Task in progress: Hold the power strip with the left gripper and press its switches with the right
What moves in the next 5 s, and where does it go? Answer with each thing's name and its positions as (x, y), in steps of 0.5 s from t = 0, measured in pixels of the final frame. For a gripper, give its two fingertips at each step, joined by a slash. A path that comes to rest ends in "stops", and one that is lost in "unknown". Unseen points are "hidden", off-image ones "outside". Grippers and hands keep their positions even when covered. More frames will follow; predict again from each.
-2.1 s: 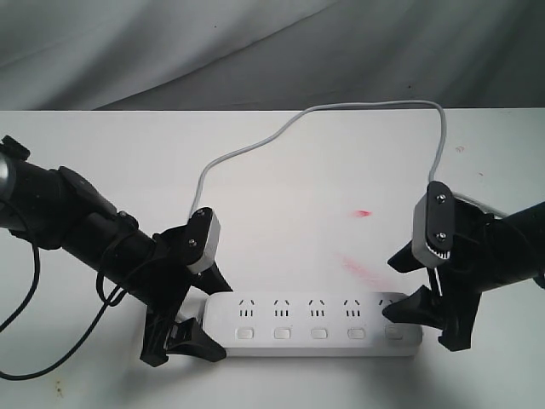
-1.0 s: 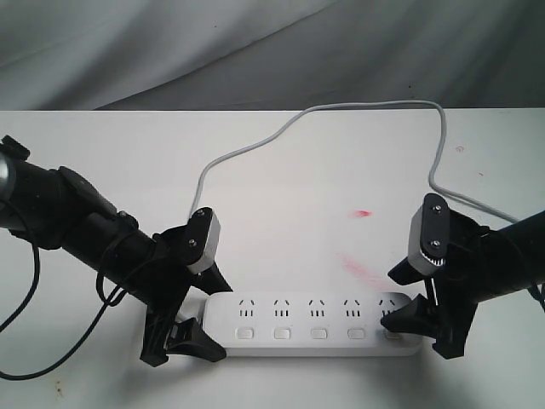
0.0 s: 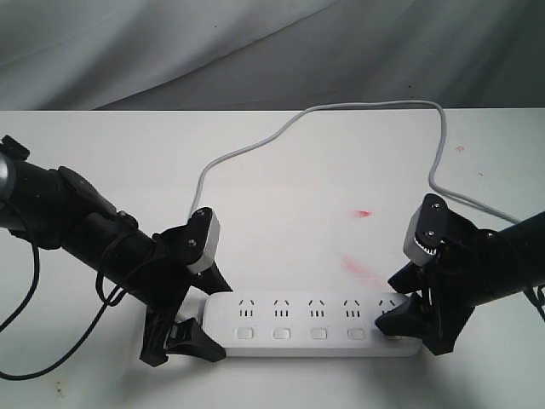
right gripper: (376, 322)/(388, 281) (379, 300)/(398, 262) (399, 180)/(422, 143) (468, 55)/(473, 44) (494, 102)/(502, 80) (508, 106)/(527, 73) outside outside outside outside outside

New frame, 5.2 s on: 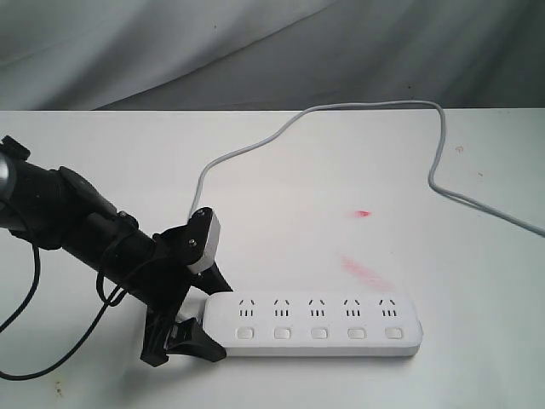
left gripper: (226, 354)/(232, 293) (226, 354)/(232, 293) (226, 354)/(232, 293) (226, 354)/(232, 293) (226, 354)/(232, 293) (226, 354)/(232, 293) (225, 354)/(232, 293) (221, 320)/(226, 254) (192, 168)/(192, 143) outside outside

